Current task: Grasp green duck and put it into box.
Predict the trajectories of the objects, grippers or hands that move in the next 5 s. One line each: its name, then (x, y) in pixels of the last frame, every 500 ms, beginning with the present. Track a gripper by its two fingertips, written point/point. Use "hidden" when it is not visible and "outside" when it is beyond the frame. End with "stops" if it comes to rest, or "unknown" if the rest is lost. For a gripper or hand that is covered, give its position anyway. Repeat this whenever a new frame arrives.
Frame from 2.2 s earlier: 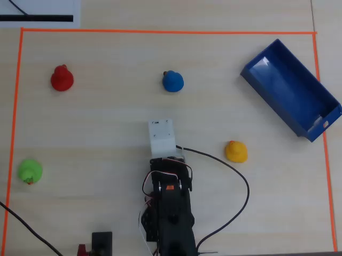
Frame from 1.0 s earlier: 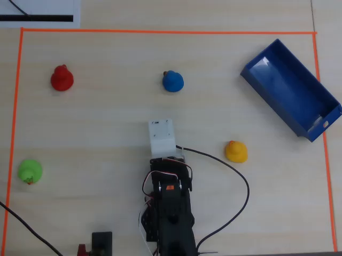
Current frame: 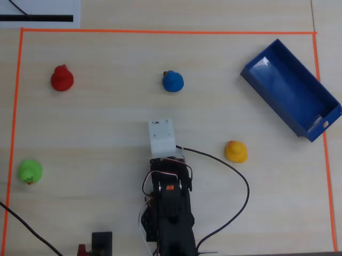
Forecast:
gripper: (167, 159)/(162, 159) (167, 159)/(165, 159) (128, 147)/(121, 150) (71, 164)/(56, 177) (37, 160)/(19, 173) (33, 161)/(15, 172) (39, 174)/(21, 185) (40, 170)/(22, 180) (41, 167)/(22, 178) (40, 165)/(20, 176) (38, 164)/(28, 170)

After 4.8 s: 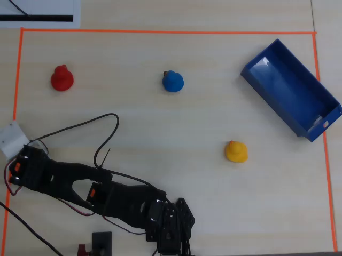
green rubber duck: hidden hidden (95, 73) (250, 89) (306, 96) (302, 96) hidden hidden (301, 94) stops
gripper: (40, 165)/(20, 176) (39, 160)/(35, 163) (95, 68)/(90, 68) (296, 73)/(293, 69) (306, 99)/(304, 95) (308, 101)/(302, 93) (307, 102)/(299, 91) (305, 91)/(294, 75) (235, 61)/(232, 59) (165, 149)/(165, 149) (166, 159)/(166, 159)

